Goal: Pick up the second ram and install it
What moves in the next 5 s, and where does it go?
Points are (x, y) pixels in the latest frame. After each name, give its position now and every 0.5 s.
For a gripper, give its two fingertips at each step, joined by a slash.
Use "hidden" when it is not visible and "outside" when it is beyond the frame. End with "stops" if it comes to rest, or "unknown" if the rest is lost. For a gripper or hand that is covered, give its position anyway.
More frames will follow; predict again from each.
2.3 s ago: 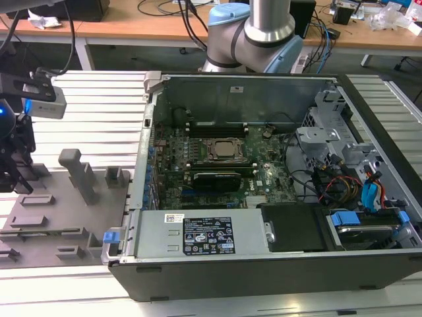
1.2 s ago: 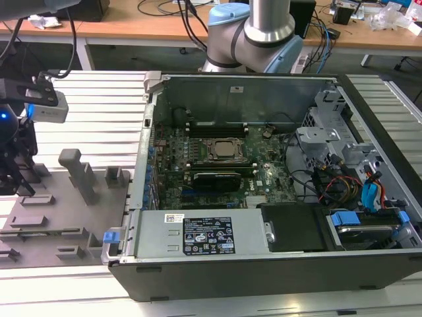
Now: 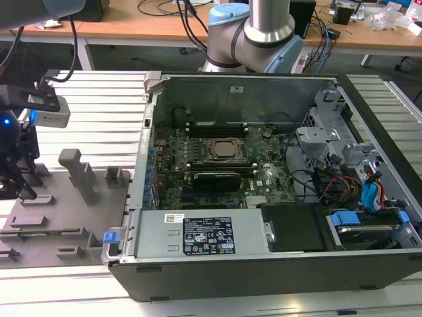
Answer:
black robot gripper: (32, 197)/(38, 184) (31, 202)/(37, 188) (30, 205)/(36, 192) (31, 207)/(36, 193) (31, 208)/(37, 195) (32, 209)/(39, 196) (33, 210)/(40, 197) (34, 211)/(41, 198) (36, 213)/(42, 199) (37, 215)/(43, 202) (37, 219)/(43, 205)

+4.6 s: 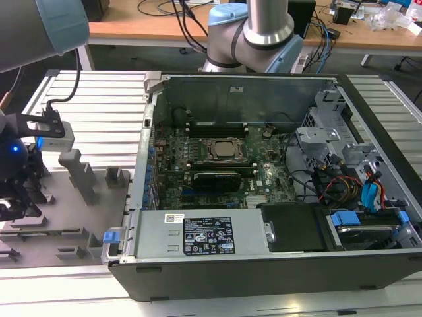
black robot gripper: (37, 215)/(43, 202) (37, 220)/(43, 206) (37, 222)/(43, 209) (38, 224)/(44, 211) (38, 225)/(44, 212) (39, 226)/(45, 213) (40, 228)/(46, 215) (41, 234)/(46, 221) (42, 238)/(48, 225) (44, 240)/(49, 227) (45, 238)/(49, 230)

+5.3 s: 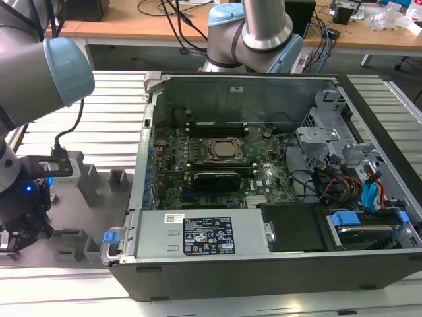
green RAM stick: (40, 234) (40, 234) (40, 233) (41, 231) (42, 230) (42, 228) (43, 227) (42, 226) (41, 225) (41, 223) (40, 221)
black robot gripper: (46, 236)/(48, 232) (46, 236)/(48, 232) (46, 235)/(48, 231) (47, 233)/(49, 229) (48, 232)/(49, 228) (48, 230)/(50, 226) (48, 229)/(50, 225) (47, 228)/(49, 224) (46, 227)/(47, 223) (45, 225)/(46, 221) (44, 224)/(45, 220)

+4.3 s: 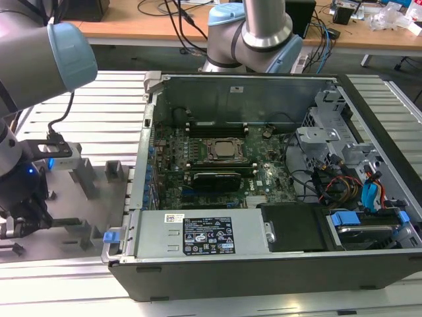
green RAM stick: (41, 224) (40, 222) (39, 220) (38, 219) (37, 217) (37, 216) (36, 215) (35, 214) (34, 212) (33, 211) (32, 209)
black robot gripper: (45, 226)/(47, 222) (44, 224)/(46, 220) (43, 223)/(44, 219) (42, 221)/(43, 217) (41, 220)/(42, 216) (40, 219)/(41, 215) (39, 217)/(40, 214) (38, 216)/(39, 212) (37, 215)/(38, 211) (36, 214)/(37, 210) (35, 212)/(36, 208)

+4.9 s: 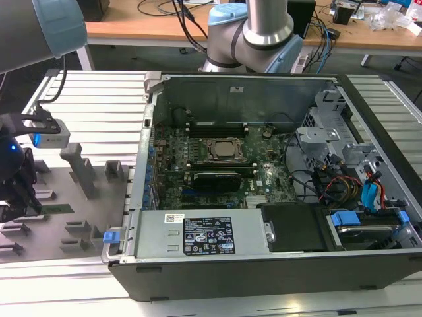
green RAM stick: (32, 210) (31, 207) (29, 205) (27, 202) (26, 200) (23, 197) (21, 194) (19, 191) (17, 188) (14, 185) (12, 182)
black robot gripper: (35, 213)/(36, 209) (33, 210)/(34, 206) (31, 208)/(32, 204) (28, 205)/(30, 201) (26, 202)/(28, 198) (24, 199)/(26, 195) (21, 197)/(23, 193) (19, 194)/(21, 190) (16, 191)/(18, 187) (13, 188)/(15, 184) (11, 185)/(13, 181)

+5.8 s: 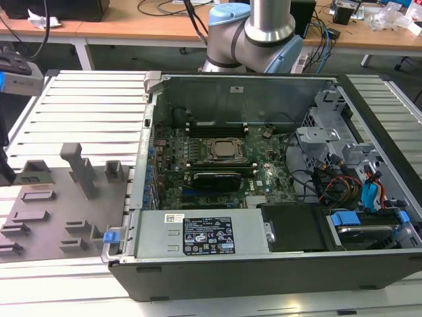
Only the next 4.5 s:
green RAM stick: (9, 178) (5, 162) (5, 151) (8, 142) (10, 136) (12, 129) (12, 120) (10, 113) (8, 110) (3, 112)
black robot gripper: (8, 182)/(10, 178) (4, 166)/(6, 162) (3, 155)/(5, 151) (7, 145)/(9, 141) (10, 140)/(12, 136) (13, 132)/(15, 128) (13, 123)/(15, 119) (12, 116)/(14, 112) (9, 112)/(11, 108) (3, 114)/(5, 110)

